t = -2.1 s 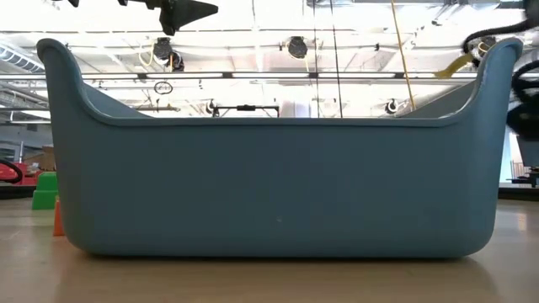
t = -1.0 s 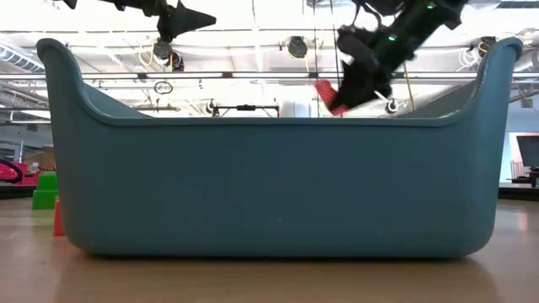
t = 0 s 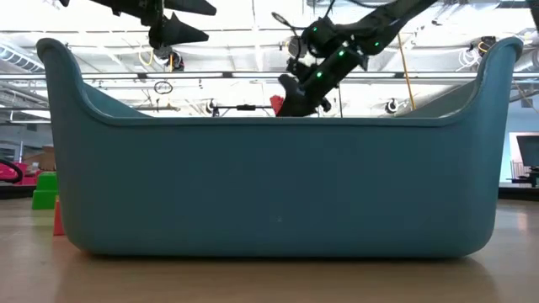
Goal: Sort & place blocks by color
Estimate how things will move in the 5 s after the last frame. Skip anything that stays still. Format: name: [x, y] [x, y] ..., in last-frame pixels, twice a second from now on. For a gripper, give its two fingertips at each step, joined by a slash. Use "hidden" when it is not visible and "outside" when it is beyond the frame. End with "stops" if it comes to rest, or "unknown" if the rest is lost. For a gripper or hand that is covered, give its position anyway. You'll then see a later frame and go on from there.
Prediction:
green block: hidden hidden hidden hidden hidden hidden hidden hidden hidden [188, 112] [217, 95]
robot's left gripper: [210, 38]/[217, 13] [208, 42]/[215, 19] [207, 46]/[214, 23] [169, 97]/[188, 89] [143, 144]/[160, 149] [107, 166]/[118, 179] [113, 168]/[125, 179] [106, 187]/[115, 198] [121, 189]/[125, 191] [186, 128]/[190, 125] [233, 88]/[235, 81]
robot's right gripper: [280, 120]/[286, 121] [288, 137]/[296, 138] [294, 141]/[305, 140] [286, 74]/[291, 81] [314, 49]/[314, 63] [331, 15]/[327, 34] outside/[324, 18] outside/[324, 13] stops

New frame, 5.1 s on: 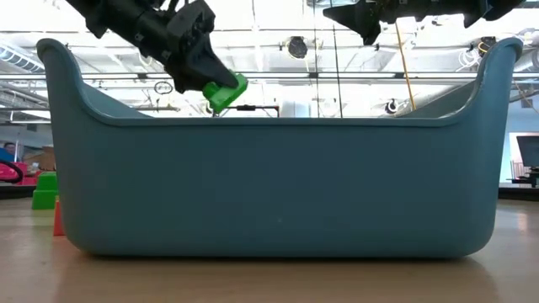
blue-gray plastic bin: [279, 172] [279, 172] [279, 172] [279, 172] [279, 172] [279, 172] [279, 172] [279, 172] [279, 172] [290, 172] [308, 173]
green block: [224, 91] [238, 110] hidden hidden hidden hidden hidden hidden hidden hidden hidden
red block: [81, 215] [81, 215] [81, 215] [81, 215] [81, 215] [81, 215] [81, 215] [81, 215] [79, 216] [74, 215] [56, 208]
robot's left gripper: [235, 93]/[238, 85] [244, 96]/[248, 89] [243, 93]/[246, 86] [188, 64]/[186, 49] [161, 97]/[159, 87] [119, 124]/[94, 119] [118, 164]/[68, 168] [118, 156]/[30, 153] [120, 210]/[18, 231] [113, 219]/[17, 242] [65, 237]/[17, 247]
robot's right gripper: outside/[323, 13] outside/[323, 15] outside/[324, 16] [330, 5]/[325, 25] outside/[322, 10] outside/[322, 13] outside/[323, 16] stops

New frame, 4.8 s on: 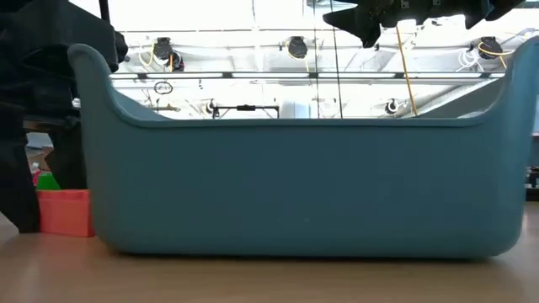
red block: [69, 213] [35, 200] [163, 93] [222, 99] [243, 114] hidden hidden hidden hidden hidden hidden
robot's left gripper: [87, 227]/[43, 237] [39, 208]/outside [155, 101]/[153, 104] [215, 106]/[220, 107] [238, 125]/[243, 126] [231, 130]/[243, 130] [165, 150]/[169, 154] [143, 173]/[149, 177] [138, 193]/[144, 197] [158, 170]/[160, 172] [199, 104]/[201, 102]
robot's right gripper: outside/[323, 19] outside/[323, 19] outside/[323, 20] [326, 5]/[324, 24] [326, 5]/[323, 23] [326, 5]/[323, 24] [326, 9]/[324, 28] stops

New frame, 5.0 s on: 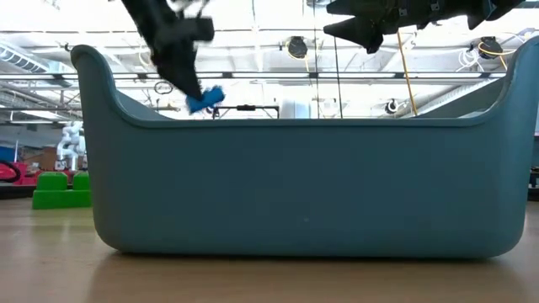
blue block: [205, 99] [247, 37] [245, 90] hidden [188, 145] stops
robot's left gripper: [199, 104]/[201, 102] [243, 51]/[242, 39] [241, 97]/[238, 87] [227, 85]/[217, 66] [246, 51]/[240, 34] outside [208, 35]/[211, 26] [202, 48]/[205, 40] [205, 28]/[211, 21] [209, 29]/[212, 19] [203, 38]/[201, 26]
robot's right gripper: [327, 11]/[324, 30] [328, 17]/[326, 35] [333, 34]/[330, 51] [336, 37]/[332, 55] [376, 14]/[355, 51] [365, 12]/[347, 42] [386, 88]/[377, 104] [487, 98]/[475, 120] outside outside outside

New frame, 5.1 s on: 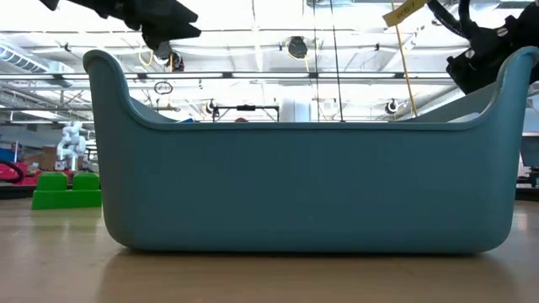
green block: hidden [524, 168] [329, 63] [291, 93] hidden hidden hidden hidden hidden hidden hidden
robot's left gripper: [202, 34]/[199, 21] outside outside [166, 13]/outside [139, 66]/[135, 54] [136, 101]/[136, 93] [96, 140]/[95, 139] [71, 166]/[67, 167] [70, 164]/[75, 163] [60, 185]/[66, 193] [67, 195]/[69, 200]
robot's right gripper: outside [535, 151]/[531, 151] [337, 64]/[340, 68] [297, 90]/[301, 92] [296, 116]/[303, 118] [267, 82]/[275, 84] [264, 20]/[273, 29] [276, 28]/[286, 36] stops

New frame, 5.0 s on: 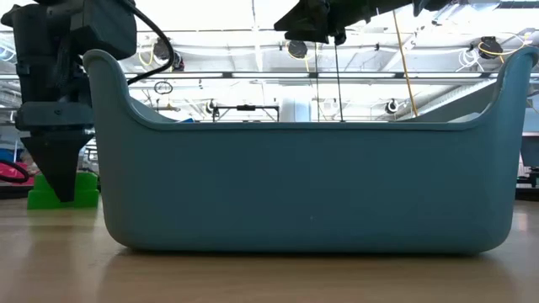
green block: [63, 191] [88, 180] [180, 118] hidden hidden hidden hidden hidden hidden hidden hidden
robot's left gripper: [67, 195]/[69, 200] [80, 192]/[79, 194] [182, 124]/[184, 122] [232, 130]/[234, 130] [248, 130]/[253, 129] [242, 134]/[248, 134] [196, 115]/[199, 111] [60, 109]/[64, 109] outside outside outside

